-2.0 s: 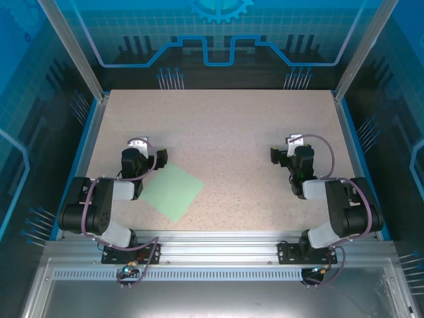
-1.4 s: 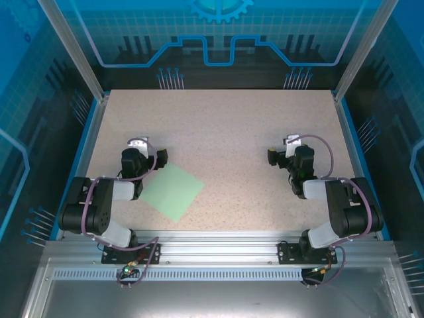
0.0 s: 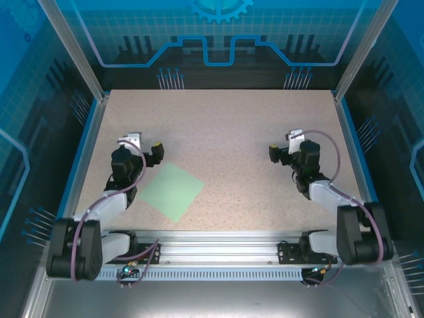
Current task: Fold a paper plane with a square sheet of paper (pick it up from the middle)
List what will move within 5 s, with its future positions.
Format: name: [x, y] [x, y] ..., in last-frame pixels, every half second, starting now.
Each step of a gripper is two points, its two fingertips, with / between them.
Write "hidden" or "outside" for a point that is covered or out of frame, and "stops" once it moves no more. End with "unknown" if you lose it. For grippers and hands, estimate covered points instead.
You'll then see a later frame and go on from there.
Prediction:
green square paper sheet: [172, 190] [172, 190] [172, 190] [175, 190] [181, 188] [221, 184] stops
robot's left gripper: [135, 143]/[158, 143] [133, 154]/[152, 144] [165, 180]/[183, 171] [167, 183]/[188, 176] [180, 181]/[201, 177] [221, 177]/[242, 176] [228, 167]/[249, 167] [195, 160]/[216, 157] [175, 169]/[196, 164] [172, 169]/[192, 163] [172, 172]/[193, 165]
robot's right gripper: [274, 146]/[296, 142] [270, 152]/[290, 153] [243, 173]/[261, 172] [240, 176]/[259, 175] [249, 178]/[270, 178] [262, 178]/[285, 180] [262, 179]/[284, 181] [246, 169]/[267, 171] [216, 172]/[236, 170] [208, 171]/[228, 169] [216, 175]/[236, 175]

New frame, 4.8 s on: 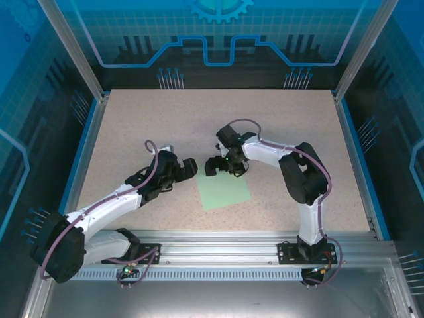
green square paper sheet: [222, 184] [226, 184] [231, 184] stops
robot's right gripper: [210, 175]/[230, 174] [225, 176]/[246, 175] [226, 159]/[249, 156] [220, 172]/[242, 169] [219, 176]/[241, 172] [219, 176]/[242, 174] [218, 178]/[241, 176] [218, 181]/[240, 180] stops

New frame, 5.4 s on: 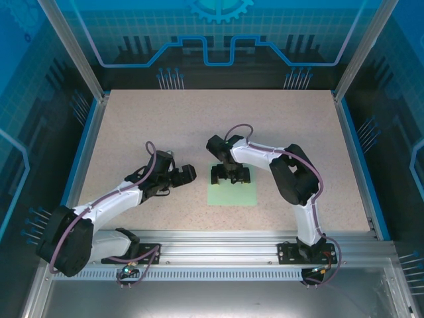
green square paper sheet: [232, 184] [232, 184] [232, 184] [232, 183] [232, 182] [233, 182] [220, 173] [222, 174] [230, 178] stops
robot's left gripper: [173, 180]/[192, 173] [173, 180]/[192, 173] [173, 181]/[192, 174] [174, 181]/[193, 175] [174, 181]/[193, 175] [174, 181]/[194, 175] [175, 180]/[194, 173] [177, 178]/[196, 171] [187, 177]/[205, 171] [196, 176]/[208, 171] [215, 180]/[224, 175]
robot's right gripper: [219, 184]/[241, 183] [220, 183]/[239, 183] [221, 183]/[239, 183] [219, 183]/[242, 182] [222, 183]/[239, 182] [226, 179]/[235, 179] [223, 176]/[230, 175] [224, 171]/[231, 173] [236, 177]/[248, 180] [230, 174]/[243, 178] [230, 172]/[242, 177]

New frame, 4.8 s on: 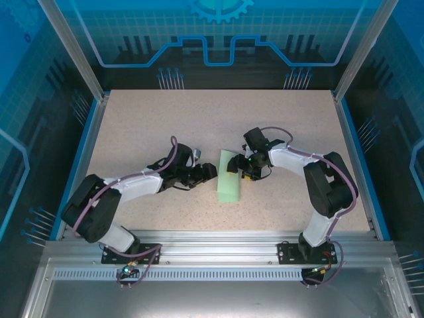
robot's left gripper: [206, 180]/[217, 174] [222, 180]/[225, 178] [227, 177]/[227, 177] [230, 174]/[231, 173] [230, 176]/[232, 175] [223, 182]/[225, 181] [218, 183]/[226, 180] [201, 176]/[212, 172] [200, 177]/[211, 173] stops
robot's right gripper: [230, 172]/[242, 177] [231, 174]/[243, 179] [232, 171]/[244, 177] [239, 167]/[250, 175] [242, 169]/[254, 176] [233, 172]/[245, 177] [232, 175]/[244, 180] [226, 175]/[238, 178] stops

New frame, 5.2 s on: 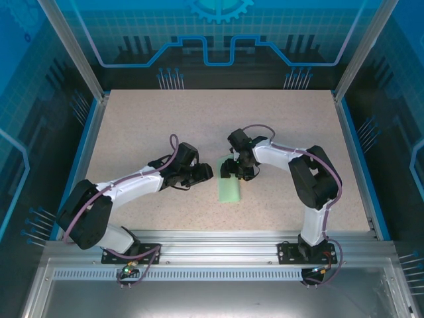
robot's left gripper: [199, 179]/[210, 175] [204, 181]/[209, 178] [214, 182]/[215, 182] [219, 182]/[219, 182] [219, 183]/[220, 183] [219, 183]/[220, 183] [216, 180]/[219, 178] [210, 171]/[213, 169] [217, 176]/[218, 176] [221, 178]/[221, 177] [222, 179]/[222, 179]

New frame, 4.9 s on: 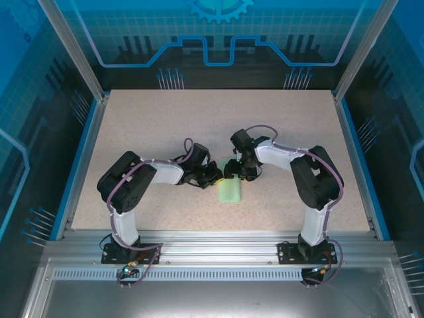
robot's right gripper: [229, 178]/[242, 179] [236, 164]/[242, 166] [231, 179]/[235, 180] [233, 181]/[237, 182] [233, 183]/[237, 184] [233, 186]/[237, 188] [235, 196]/[239, 198] [235, 200]/[239, 202] [238, 191]/[242, 193] [235, 178]/[239, 179] [235, 174]/[239, 176]

